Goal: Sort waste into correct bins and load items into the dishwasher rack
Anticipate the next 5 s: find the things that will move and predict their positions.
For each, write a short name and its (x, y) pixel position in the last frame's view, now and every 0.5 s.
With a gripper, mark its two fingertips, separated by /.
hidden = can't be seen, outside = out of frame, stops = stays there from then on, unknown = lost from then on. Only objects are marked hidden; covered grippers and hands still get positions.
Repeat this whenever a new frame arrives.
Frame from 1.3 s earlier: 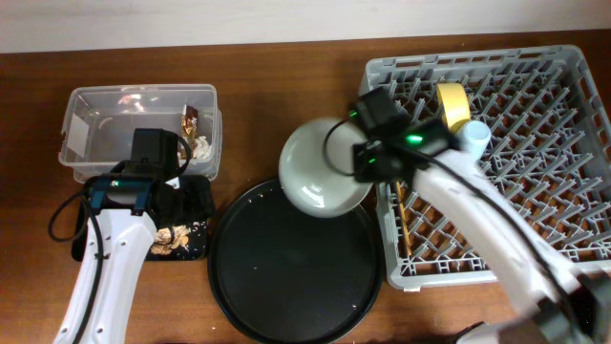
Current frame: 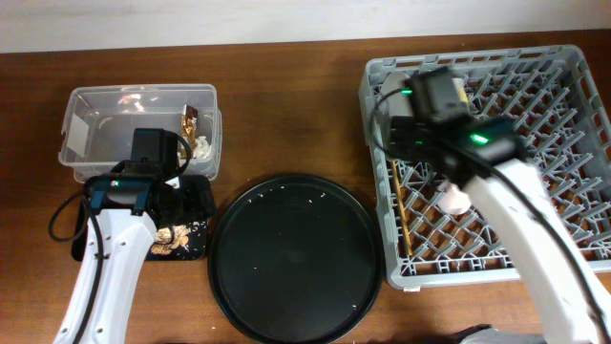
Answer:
robot's left gripper: (157, 219)/(206, 205) (173, 235)/(222, 224) (160, 254)/(213, 249) (159, 256)/(212, 251) (159, 256)/(212, 251) (159, 256)/(212, 251) (159, 256)/(212, 251) (162, 249)/(214, 246) (161, 207)/(215, 212) (170, 216)/(222, 222) (170, 216)/(222, 222)
robot's right gripper: (403, 134)/(453, 137) (410, 184)/(458, 182) (422, 233)/(472, 225) (423, 234)/(473, 225) (420, 211)/(473, 195) (417, 212)/(466, 204) stops

